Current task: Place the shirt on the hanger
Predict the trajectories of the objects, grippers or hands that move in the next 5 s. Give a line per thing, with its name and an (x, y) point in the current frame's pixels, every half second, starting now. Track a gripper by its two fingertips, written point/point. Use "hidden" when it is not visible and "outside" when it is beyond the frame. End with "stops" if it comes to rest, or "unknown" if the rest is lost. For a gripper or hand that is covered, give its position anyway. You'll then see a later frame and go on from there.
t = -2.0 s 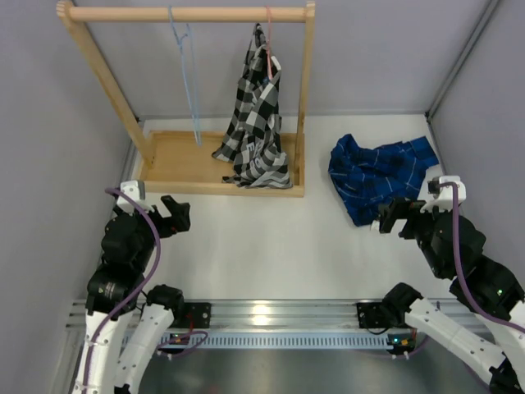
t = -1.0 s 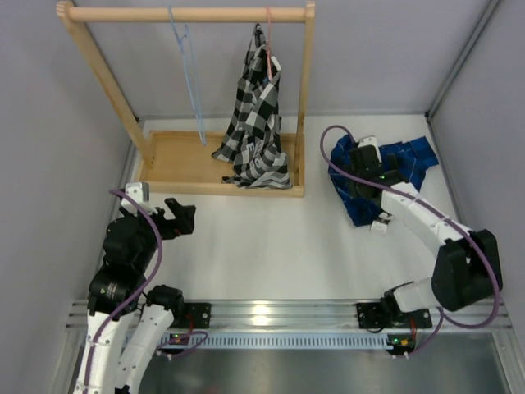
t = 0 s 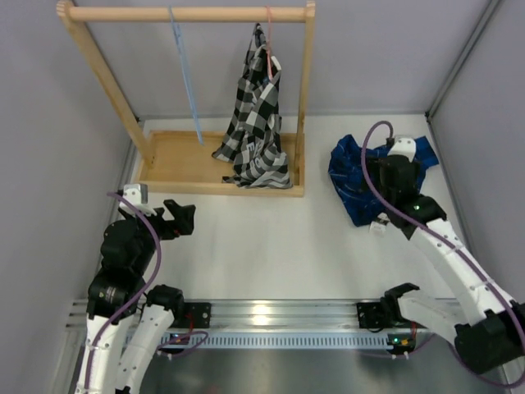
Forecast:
blue plaid shirt: (377, 174) (377, 174) (377, 173) (384, 174) (379, 225) (328, 273) (318, 265) (297, 253) (261, 247) stops
robot's left gripper: (164, 207)/(193, 205) (163, 207)/(193, 205) (163, 208)/(192, 206) (160, 206)/(190, 205) (142, 189)/(174, 198) (236, 233)/(251, 236) (273, 252)/(273, 252) (212, 179)/(212, 179) (198, 217)/(198, 217) (190, 217)/(190, 217) (189, 217)/(189, 217)
robot's right gripper: (366, 178)/(394, 181) (368, 188)/(387, 206) (369, 185)/(371, 186) (383, 135)/(383, 135) (392, 166)/(392, 166) (340, 224)/(340, 224) (340, 212)/(340, 212) (313, 210)/(313, 210) (275, 239)/(287, 232) (319, 213)/(335, 210) (312, 228)/(312, 228)

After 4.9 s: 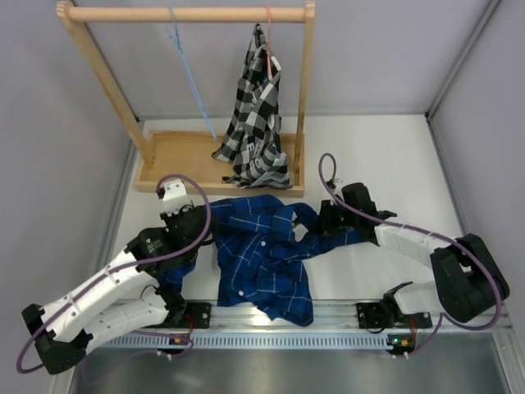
light blue wire hanger: (191, 71) (193, 71) (190, 71) (192, 71) (190, 71) (190, 71) (192, 68) (188, 61) (190, 59) stops
robot's left gripper: (190, 217)/(190, 217) (170, 197)/(202, 186) (233, 222)/(255, 221) (236, 215)/(249, 213) (236, 209)/(236, 209) (228, 214)/(228, 214) (228, 219)/(228, 219) (229, 222)/(229, 222) (229, 223)/(229, 223) stops
robot's right gripper: (312, 230)/(314, 229) (298, 198)/(298, 198) (290, 216)/(290, 216) (284, 218)/(284, 218) (281, 225)/(294, 217) (237, 148)/(254, 136) (209, 117)/(224, 106) (211, 112)/(219, 106) (213, 103)/(217, 100) (210, 102)/(212, 101) (207, 98)/(207, 98)

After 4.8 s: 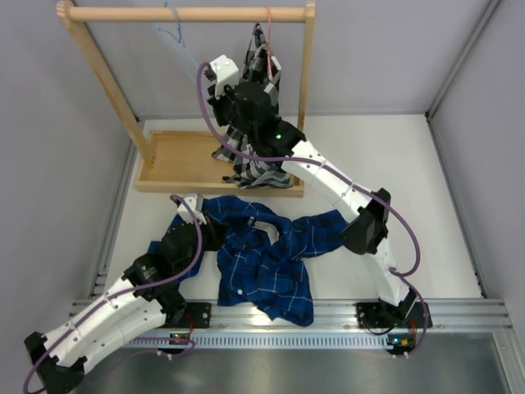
light blue wire hanger: (187, 58) (185, 54) (184, 46) (230, 103) (281, 180) (300, 224) (270, 223) (249, 220) (249, 217) (258, 223) (268, 229)
robot's left gripper: (227, 225)/(227, 225) (228, 226)/(228, 226) (229, 227)/(229, 227) (228, 214)/(228, 214) (230, 204)/(230, 204) (235, 203)/(235, 203) (249, 204)/(249, 204) (231, 205)/(231, 205) (234, 210)/(236, 212) (195, 181)/(220, 210) (244, 179)/(254, 215)
robot's right gripper: (208, 100)/(208, 100) (206, 96)/(206, 96) (208, 90)/(208, 90) (241, 122)/(241, 122) (336, 231)/(336, 231) (336, 254)/(336, 254) (302, 247)/(302, 247) (278, 238)/(278, 238) (275, 235)/(275, 235) (279, 234)/(279, 234) (300, 244)/(300, 244)

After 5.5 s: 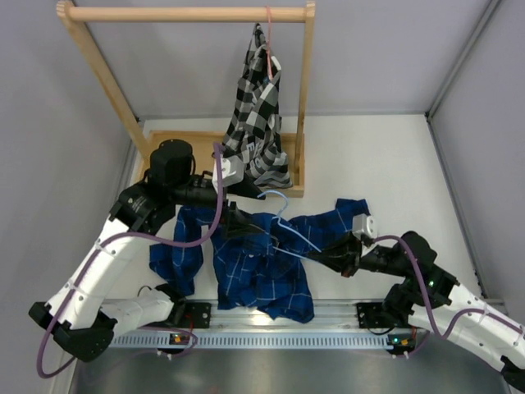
blue plaid shirt: (255, 254) (255, 254) (255, 253) (255, 250) (255, 248) (255, 246) (255, 247) (255, 247) (257, 249) (261, 247) (263, 243)
light blue wire hanger: (276, 236) (278, 236) (274, 233) (266, 221) (259, 205) (254, 195) (254, 195) (256, 199) (264, 209) (264, 209) (262, 203)
robot's left gripper: (266, 197)/(265, 229) (267, 208)/(265, 230) (268, 218)/(266, 227) (259, 223)/(259, 224) (247, 199)/(248, 200) (245, 199)/(246, 200) (245, 198)/(246, 199) (246, 202)/(246, 203) (247, 212)/(248, 213) (246, 223)/(246, 224) (243, 215)/(244, 215)
robot's right gripper: (307, 254)/(307, 254) (310, 256)/(310, 256) (309, 254)/(309, 254) (303, 249)/(306, 233) (314, 236)/(322, 221) (277, 251)/(284, 247) (276, 236)/(277, 235) (290, 223)/(290, 223) (319, 202)/(319, 202) (324, 200)/(324, 200) (327, 187)/(327, 187)

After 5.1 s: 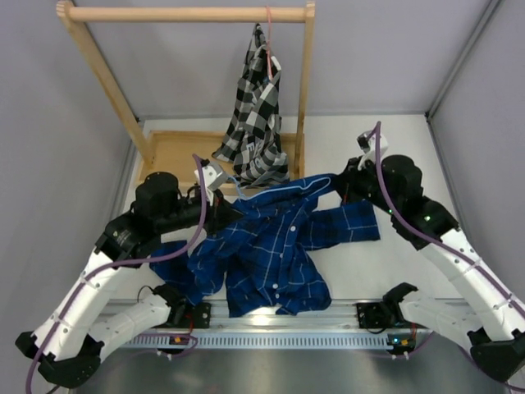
blue plaid shirt: (263, 242) (268, 239) (269, 239) (270, 240) (271, 240) (275, 246) (279, 251) (283, 256) (289, 243) (293, 238) (295, 238)
light blue wire hanger: (261, 202) (259, 197) (263, 196) (269, 196) (275, 195) (291, 207) (305, 218) (319, 229) (332, 219) (335, 214) (350, 217)
robot's left gripper: (242, 212)/(243, 213) (241, 205)/(242, 205) (246, 192)/(247, 193) (265, 185)/(265, 186) (268, 196)/(268, 197) (286, 232)/(286, 233) (291, 240)/(290, 241) (266, 187)/(280, 217) (209, 195)/(237, 200) (236, 191)/(236, 191) (195, 179)/(195, 179)
robot's right gripper: (330, 180)/(330, 180) (313, 178)/(313, 178) (301, 199)/(301, 199) (282, 229)/(283, 227) (347, 254)/(351, 237) (290, 222)/(298, 203) (284, 227)/(285, 222) (302, 214)/(302, 214) (326, 192)/(326, 192) (322, 191)/(322, 191) (340, 200)/(340, 200)

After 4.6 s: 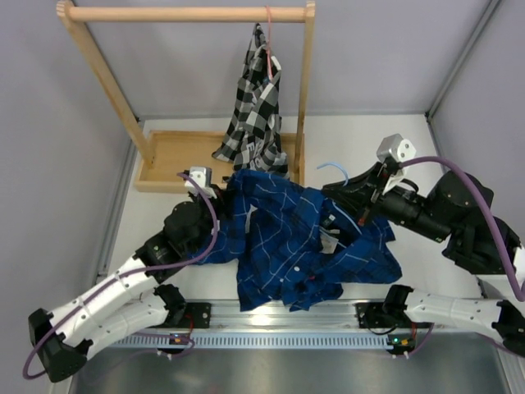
blue plaid shirt: (293, 238) (295, 238) (294, 235) (295, 239) (297, 243) (298, 247) (297, 251) (297, 253) stops
light blue wire hanger: (335, 213) (354, 217) (337, 212) (331, 213) (324, 214) (323, 218) (320, 226) (322, 229) (325, 232) (328, 231) (325, 227)
robot's left gripper: (234, 188)/(234, 188) (201, 180)/(201, 180) (201, 174)/(202, 174) (198, 151)/(221, 169) (295, 182)/(290, 218) (292, 196)/(284, 234) (297, 208)/(294, 222) (295, 197)/(288, 234) (300, 209)/(294, 229) (294, 226)/(294, 226) (289, 226)/(289, 226)
robot's right gripper: (324, 190)/(324, 190) (343, 201)/(343, 201) (321, 191)/(321, 191) (315, 188)/(315, 188) (297, 194)/(297, 194) (308, 199)/(308, 199) (307, 208)/(307, 208) (309, 213)/(309, 213) (311, 218)/(311, 218) (316, 219)/(317, 212) (350, 239)/(356, 215)

